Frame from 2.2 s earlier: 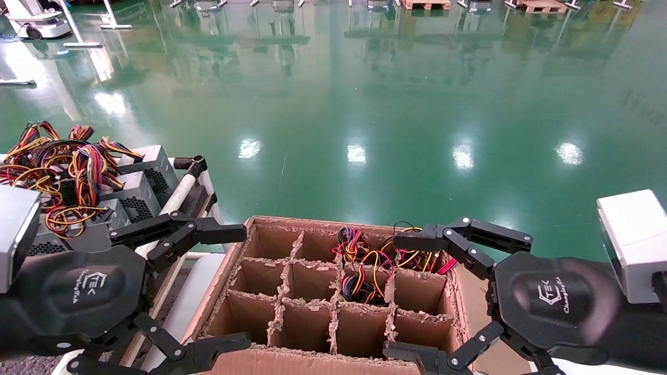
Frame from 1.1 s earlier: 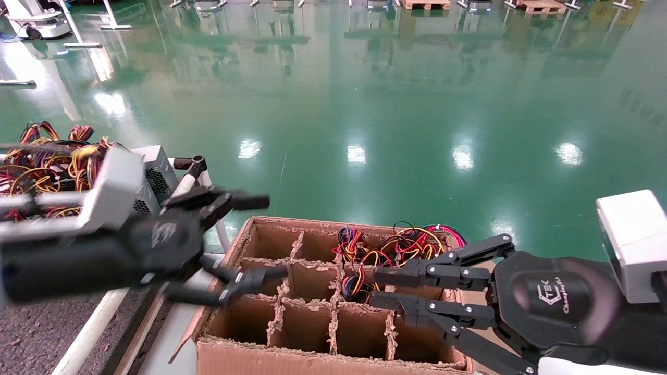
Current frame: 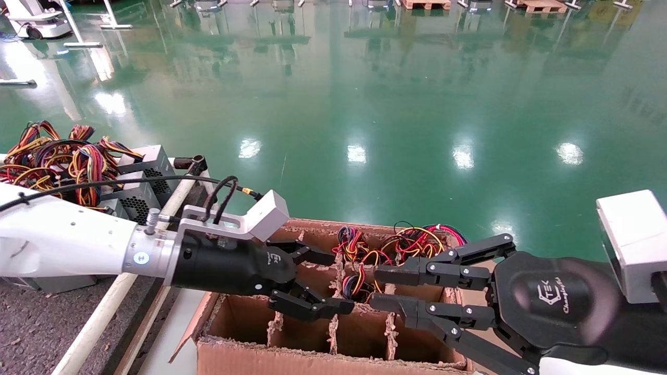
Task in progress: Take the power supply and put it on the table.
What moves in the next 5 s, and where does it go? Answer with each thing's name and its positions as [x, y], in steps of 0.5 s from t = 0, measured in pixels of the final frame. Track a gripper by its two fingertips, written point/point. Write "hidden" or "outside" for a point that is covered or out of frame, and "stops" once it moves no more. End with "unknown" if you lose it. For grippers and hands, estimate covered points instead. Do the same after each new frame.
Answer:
grey power supply with coloured cables: [363, 310] [363, 310] [363, 310] [363, 310] [363, 310] [362, 297] [361, 274] [357, 242] [295, 193] [209, 173] [154, 191]
left gripper: [335, 258]/[353, 306] [348, 270]/[370, 315] [359, 273]/[378, 310] [364, 276]/[377, 300] [369, 280]/[377, 290] [367, 253]/[372, 258] [360, 206]/[365, 210] [350, 146]/[355, 150] [286, 81]/[290, 84] [194, 54]/[198, 58] [120, 77]/[124, 81]
right gripper: [374, 274]/[370, 301] [381, 255]/[373, 326] [393, 242]/[382, 348] stops

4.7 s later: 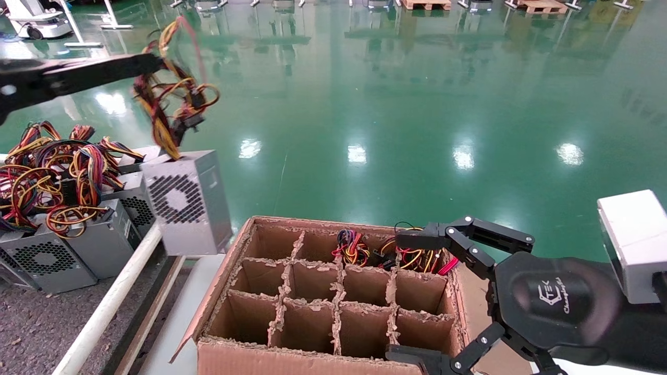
grey power supply with coloured cables: [185, 184] [133, 196] [94, 211] [56, 228] [52, 247] [65, 252] [70, 259] [70, 269] stops
left gripper: [158, 60]/[163, 65] [95, 89]/[99, 93] [43, 97]/[46, 102] [9, 124]/[12, 129] [2, 152]/[5, 157] [25, 162]/[28, 168] [33, 173]/[37, 178] [35, 175]/[41, 181] [25, 172]/[46, 182] [77, 78]/[113, 102] [183, 0]/[220, 21]

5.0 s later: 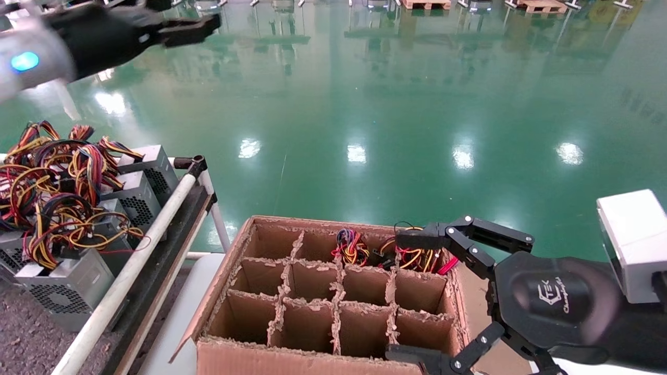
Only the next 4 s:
left gripper: [183, 0]/[220, 21] [210, 1]/[244, 12] [204, 29]/[246, 45] [218, 78]/[252, 114] [232, 140]/[254, 207] [240, 189]/[252, 278] [247, 239]/[249, 349] [246, 234]/[250, 343] [246, 233]/[250, 341]

